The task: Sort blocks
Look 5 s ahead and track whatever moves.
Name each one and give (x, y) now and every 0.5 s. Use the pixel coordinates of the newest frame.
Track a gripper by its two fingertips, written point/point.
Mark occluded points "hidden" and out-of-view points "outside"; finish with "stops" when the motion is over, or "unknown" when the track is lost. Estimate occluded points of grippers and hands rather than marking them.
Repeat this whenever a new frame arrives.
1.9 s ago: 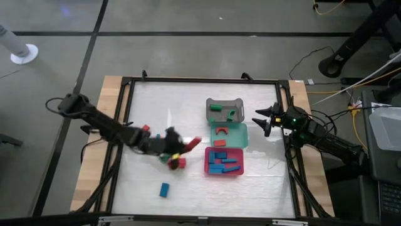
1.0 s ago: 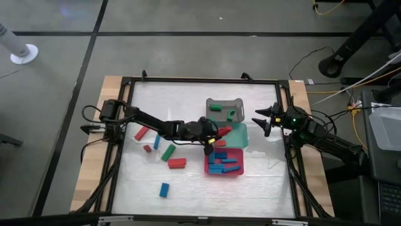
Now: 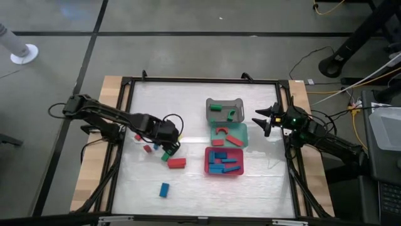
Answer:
long green block: (168, 153) (168, 153) (168, 153) (170, 151) (203, 117) (221, 110) (220, 115) stops
long red block: (177, 162) (177, 162) (177, 162) (177, 162) (177, 162) (177, 162) hidden hidden hidden hidden (195, 154)
robot's left gripper: (167, 140)/(171, 144) (167, 148)/(171, 152) (168, 148)/(173, 153) (172, 148)/(175, 151) (214, 115)/(216, 117) (215, 102)/(219, 106) (196, 157)/(195, 163) (181, 166)/(180, 174) (182, 162)/(182, 170) (182, 162)/(182, 167) (188, 165)/(188, 166)

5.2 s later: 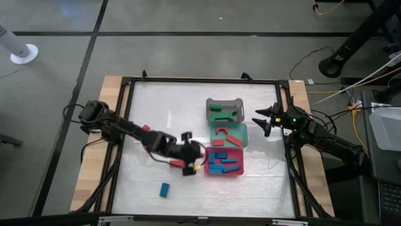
long red block: (195, 154) (222, 129) (226, 139) stops
long blue block: hidden (157, 142) (157, 142) (157, 142) (160, 142) (163, 142) (188, 135) (208, 142) (213, 154) (217, 162) (219, 165)
robot's left gripper: (200, 155)/(200, 156) (221, 126)/(222, 129) (196, 122)/(200, 126) (157, 132)/(163, 135) (155, 136)/(161, 139) (159, 141)/(161, 142) (200, 134)/(200, 134) (209, 142)/(210, 143) (212, 148)/(213, 151) (202, 158)/(201, 163) (182, 159)/(182, 165)

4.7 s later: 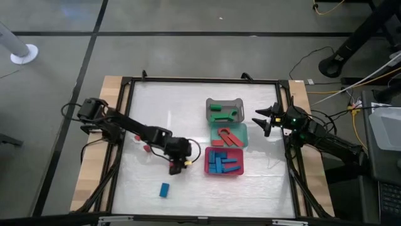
long red block: (179, 163) (179, 163) (180, 162) (188, 156) (205, 150) (221, 144) (235, 139) stops
long red block: (142, 132) (142, 132) (142, 132) (142, 132) (142, 132) (142, 132) (142, 132) (142, 132) (142, 132) (143, 133) (173, 120)
robot's left gripper: (188, 161)/(187, 167) (183, 158)/(183, 164) (181, 158)/(181, 164) (192, 154)/(193, 157) (216, 124)/(217, 128) (219, 123)/(220, 129) (182, 118)/(186, 122) (142, 126)/(148, 130) (140, 131)/(145, 134) (142, 133)/(145, 135) (171, 125)/(174, 126)

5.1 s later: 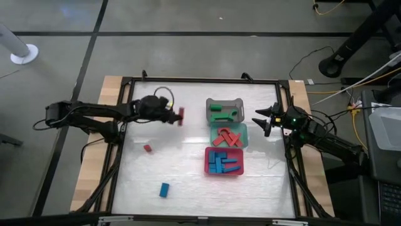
long red block: (180, 116) (204, 118) (222, 124) (224, 142) stops
robot's left gripper: (180, 119)/(182, 119) (204, 118)/(205, 120) (222, 124)/(224, 127) (219, 131)/(219, 135) (178, 140)/(178, 143) (148, 141)/(150, 144) (147, 140)/(148, 145) (145, 142)/(146, 147) (148, 143)/(148, 148) stops

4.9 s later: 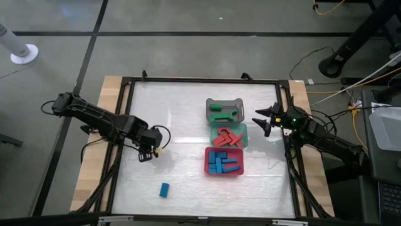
small red block: hidden hidden hidden hidden hidden (193, 134) (213, 124) (217, 137) (214, 135) stops
robot's left gripper: (148, 143)/(149, 148) (146, 143)/(147, 148) (146, 144)/(147, 148) (144, 145)/(145, 150) (147, 146)/(148, 149) (180, 143)/(180, 143) (213, 120)/(214, 122) (215, 132)/(217, 136) (182, 181)/(181, 184) (163, 189)/(167, 192) (159, 187)/(164, 188)

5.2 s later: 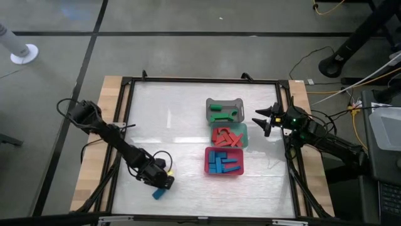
wide blue block: (159, 193) (159, 193) hidden hidden hidden hidden hidden hidden (216, 161) (217, 159) (217, 156)
robot's left gripper: (159, 186)/(164, 188) (160, 186)/(165, 188) (162, 183)/(166, 187) (159, 185)/(162, 189) (157, 188)/(161, 193) (159, 187)/(164, 195) (164, 185)/(166, 188) (205, 158)/(206, 162) (216, 149)/(217, 157) (198, 120)/(198, 129) (165, 114)/(165, 122)

